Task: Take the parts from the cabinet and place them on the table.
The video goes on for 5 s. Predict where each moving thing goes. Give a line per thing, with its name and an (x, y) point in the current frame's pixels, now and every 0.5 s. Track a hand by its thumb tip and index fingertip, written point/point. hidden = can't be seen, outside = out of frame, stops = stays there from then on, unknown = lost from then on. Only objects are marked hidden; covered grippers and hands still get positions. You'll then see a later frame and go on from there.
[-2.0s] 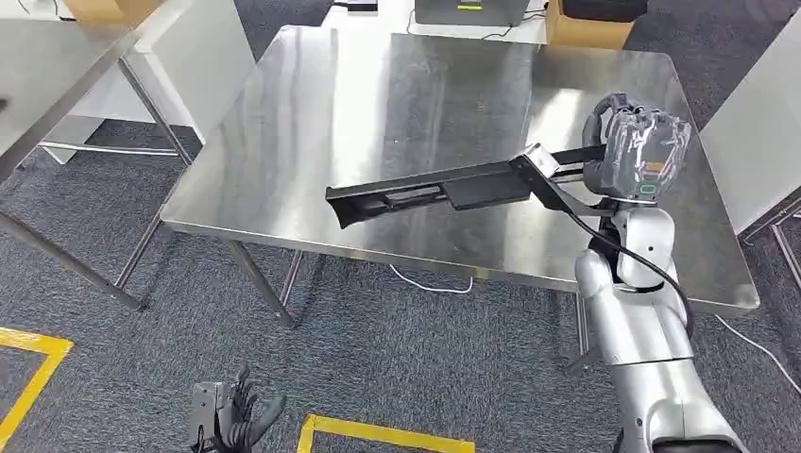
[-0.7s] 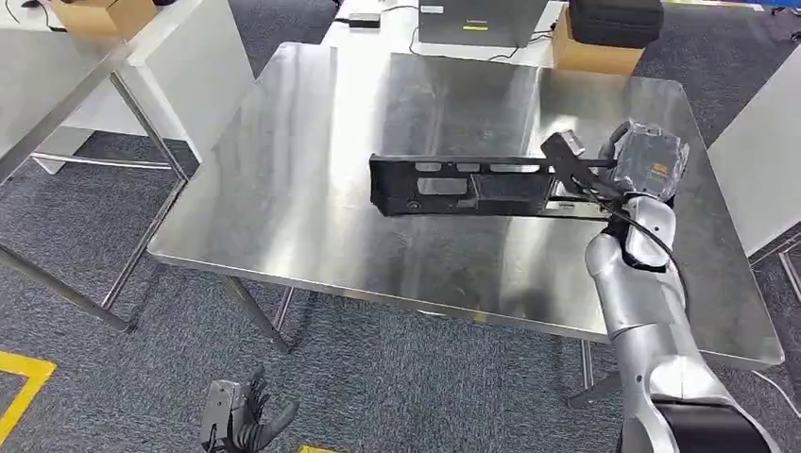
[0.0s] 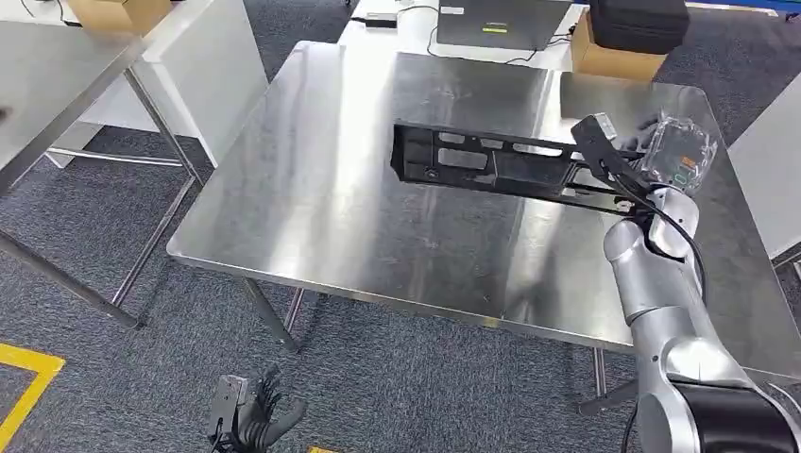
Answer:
long black plastic panel: (519, 168) (523, 180) (527, 192) (531, 204) (529, 200) (530, 195) (534, 194) (535, 195) (534, 196) (526, 187) (518, 169)
left robot hand: (303, 404)/(275, 369) (292, 406)/(275, 372) (282, 408)/(275, 374) (272, 410)/(274, 377) (270, 412)/(272, 377) (268, 415)/(270, 381) (265, 420)/(265, 387) (258, 428)/(254, 397) (244, 449)/(232, 423) outside outside
right robot hand: (621, 166)/(631, 144) (617, 183)/(630, 161) (613, 200)/(628, 177) (609, 216)/(627, 194) (592, 207)/(623, 173) (619, 101)/(681, 67) (626, 94)/(735, 38) (589, 209)/(724, 128) (522, 348)/(598, 300) (515, 365)/(587, 316) (507, 372)/(577, 324)

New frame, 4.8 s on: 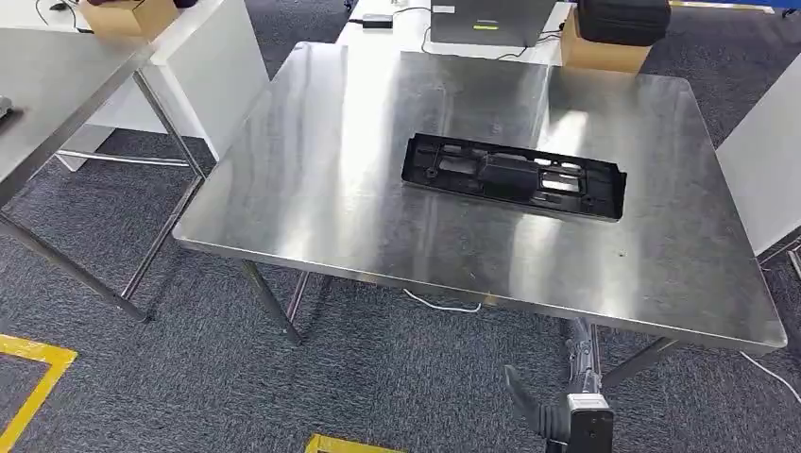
long black plastic panel: (514, 176) (524, 159) (523, 137) (521, 115) (506, 94) (523, 76) (512, 57) (505, 45) (499, 32) (498, 24) (506, 21)
right robot hand: (509, 368)/(581, 320) (504, 378)/(572, 330) (509, 377)/(573, 334) (513, 375)/(573, 338) (551, 378)/(584, 348) (571, 403)/(593, 353) (567, 398)/(590, 346) (563, 394)/(586, 342) (557, 393)/(580, 346) (556, 401)/(579, 355) (557, 404)/(580, 355)

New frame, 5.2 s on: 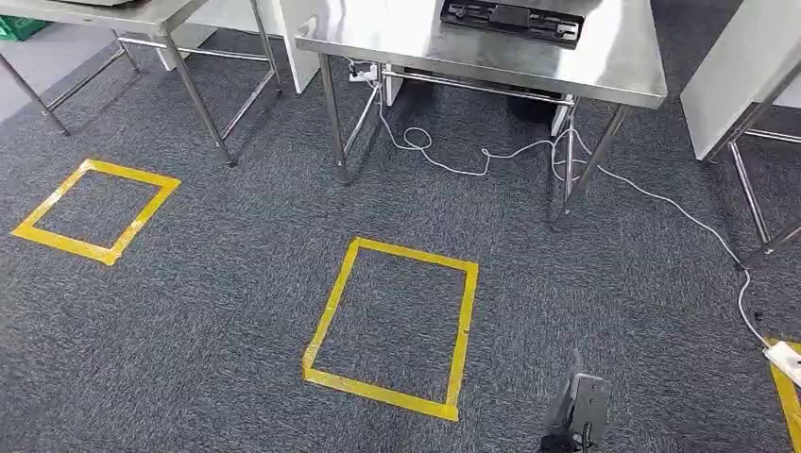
long black plastic panel: (512, 21) (576, 29) (654, 49) (732, 70) hidden hidden hidden hidden hidden hidden hidden

